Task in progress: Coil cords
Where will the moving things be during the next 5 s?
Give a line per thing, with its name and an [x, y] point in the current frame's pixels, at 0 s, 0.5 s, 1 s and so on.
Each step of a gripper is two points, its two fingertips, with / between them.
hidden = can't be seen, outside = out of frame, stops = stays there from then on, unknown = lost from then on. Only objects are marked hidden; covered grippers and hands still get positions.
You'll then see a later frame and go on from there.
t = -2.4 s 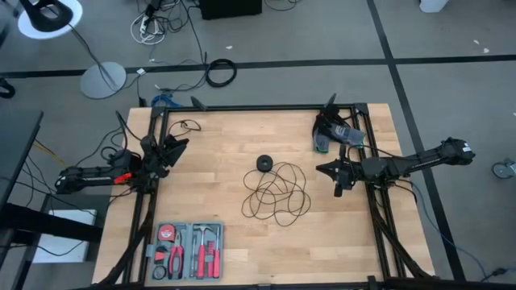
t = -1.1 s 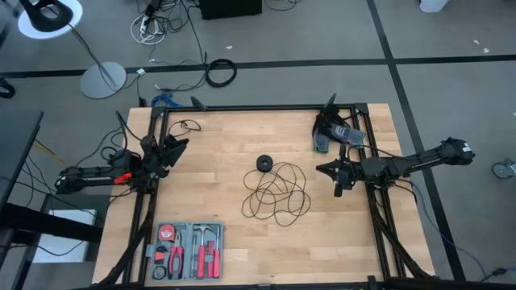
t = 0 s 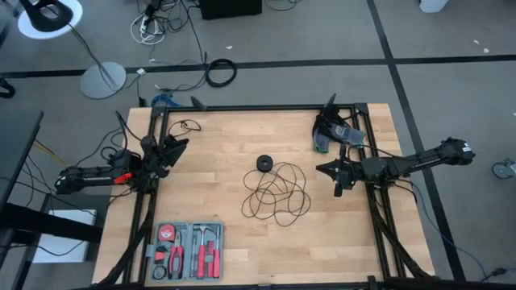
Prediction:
robot's left gripper: [188, 140]/[186, 146] [188, 140]/[186, 146] [188, 140]/[186, 146] [188, 140]/[186, 146] [198, 149]/[198, 156] [201, 153]/[202, 161] stops
robot's right gripper: [315, 167]/[316, 166] [315, 172]/[315, 171] [315, 169]/[315, 168] [316, 167]/[316, 167] [313, 162]/[313, 162] [293, 144]/[293, 144] [274, 141]/[274, 141] [274, 152]/[276, 151] [270, 155]/[273, 152] [279, 162]/[282, 160] [274, 160]/[276, 158]

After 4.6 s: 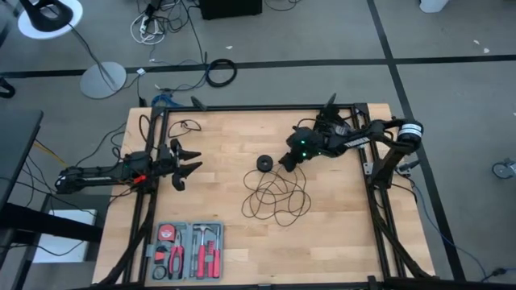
robot's right gripper: [278, 161]/[281, 159] [273, 160]/[275, 158] [273, 161]/[275, 159] [273, 162]/[275, 161] [272, 159]/[275, 158] [266, 160]/[269, 159] [268, 160]/[270, 159] [265, 161]/[266, 160] [254, 142]/[255, 142] [244, 123]/[245, 123] [281, 140]/[281, 140]

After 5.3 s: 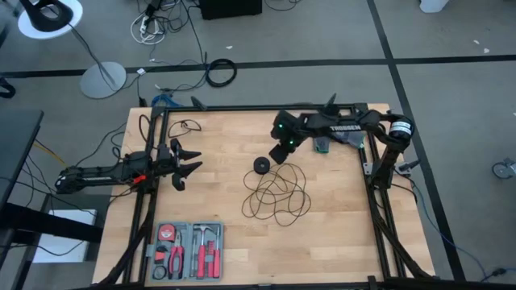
black spool: [261, 165] [261, 165] [260, 166] [258, 169] [255, 172] [253, 171] [250, 166] [243, 163] [237, 159] stops
robot's left gripper: [201, 154]/[202, 163] [201, 154]/[202, 163] [201, 154]/[202, 163] [201, 154]/[202, 163] [201, 154]/[202, 163] [201, 154]/[202, 163] [199, 152]/[200, 161] [199, 150]/[200, 157] [206, 156]/[208, 161] [212, 158]/[214, 162] [213, 156]/[216, 160]
robot's right gripper: [274, 156]/[274, 156] [268, 160]/[272, 158] [265, 167]/[270, 164] [257, 165]/[261, 162] [260, 166]/[260, 166] [258, 166]/[258, 166] [255, 162]/[255, 162] [249, 161]/[249, 161] [245, 157]/[245, 157] stops

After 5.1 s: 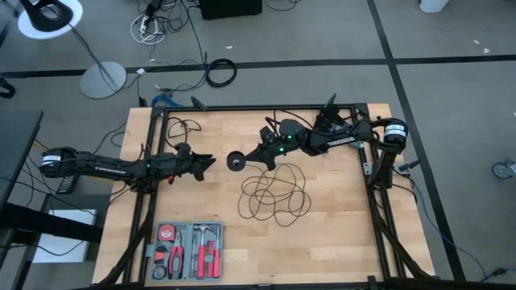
robot's left gripper: [213, 156]/[216, 159] [211, 150]/[216, 155] [215, 154]/[218, 157] [221, 155]/[224, 159] [224, 156]/[227, 161] [226, 154]/[227, 160] [226, 153]/[227, 158] [226, 154]/[227, 157] [226, 156]/[226, 156] [226, 157]/[226, 157] [220, 157]/[220, 157]

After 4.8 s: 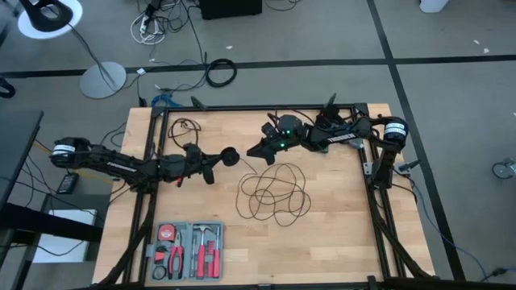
black spool: [230, 156] [224, 156] [224, 151] [223, 145] stops
robot's left gripper: [222, 156]/[223, 156] [215, 157]/[215, 157] [216, 153]/[216, 153] [215, 146]/[215, 146] [215, 145]/[215, 145] [219, 149]/[219, 149] [219, 146]/[219, 146] stops
robot's right gripper: [247, 155]/[248, 153] [250, 161]/[251, 158] [247, 164]/[248, 160] [247, 164]/[249, 161] [248, 176]/[248, 172] [250, 170]/[251, 166] [249, 181]/[249, 177] [239, 181]/[241, 177] [233, 182]/[236, 178] [233, 176]/[235, 172] [232, 170]/[232, 170]

